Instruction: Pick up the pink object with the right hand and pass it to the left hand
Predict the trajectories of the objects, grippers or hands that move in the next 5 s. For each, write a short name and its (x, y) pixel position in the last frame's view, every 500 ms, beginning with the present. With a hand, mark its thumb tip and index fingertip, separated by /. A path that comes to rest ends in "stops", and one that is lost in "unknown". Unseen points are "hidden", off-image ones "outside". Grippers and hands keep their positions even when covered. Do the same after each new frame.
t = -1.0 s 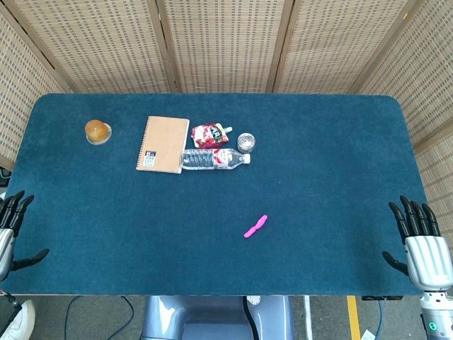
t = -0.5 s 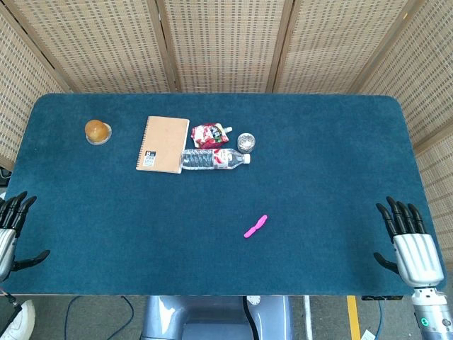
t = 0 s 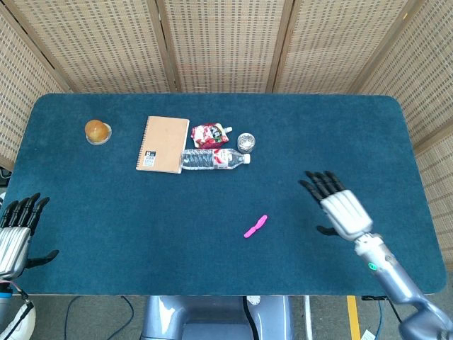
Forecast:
pink clay stick: (256, 226) (256, 226) (256, 226) (256, 226) (256, 226) (256, 226) (256, 226) (256, 226) (250, 220) (237, 206) (220, 192)
left robot hand: (58, 251)/(49, 198) (64, 250)/(58, 198) (66, 252)/(60, 199) (67, 252)/(61, 200) (67, 252)/(61, 200) (68, 252)/(62, 200) (68, 252)/(63, 200) (69, 252)/(64, 200) (75, 246)/(72, 194) (95, 225)/(100, 177) (128, 200)/(144, 164)
right robot hand: (317, 227)/(299, 181) (253, 225)/(236, 200) (255, 228)/(240, 211) (259, 228)/(249, 215) (260, 229)/(250, 218) (260, 228)/(253, 219) (260, 228)/(254, 221) (259, 227)/(254, 221) (254, 222)/(250, 215) (240, 210)/(238, 202) (222, 198)/(221, 189)

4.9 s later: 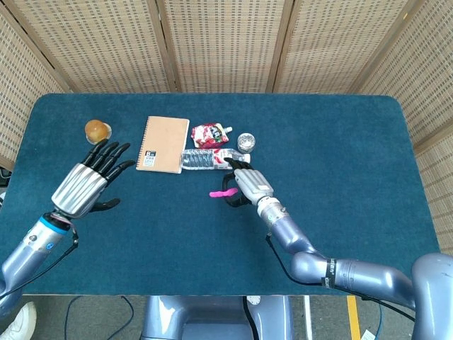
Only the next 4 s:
pink clay stick: (224, 193) (205, 188) (201, 191) (202, 191) (204, 191) (205, 192) stops
left robot hand: (120, 200)/(135, 162) (161, 197)/(180, 169) (180, 199)/(193, 178) (191, 196)/(200, 181) (197, 194)/(203, 185) (200, 195)/(205, 188) (202, 196)/(205, 189) stops
right robot hand: (226, 199)/(224, 190) (207, 195)/(206, 186) (203, 197)/(202, 188) (205, 197)/(203, 188) (206, 197)/(205, 188) (207, 197)/(207, 188) stops

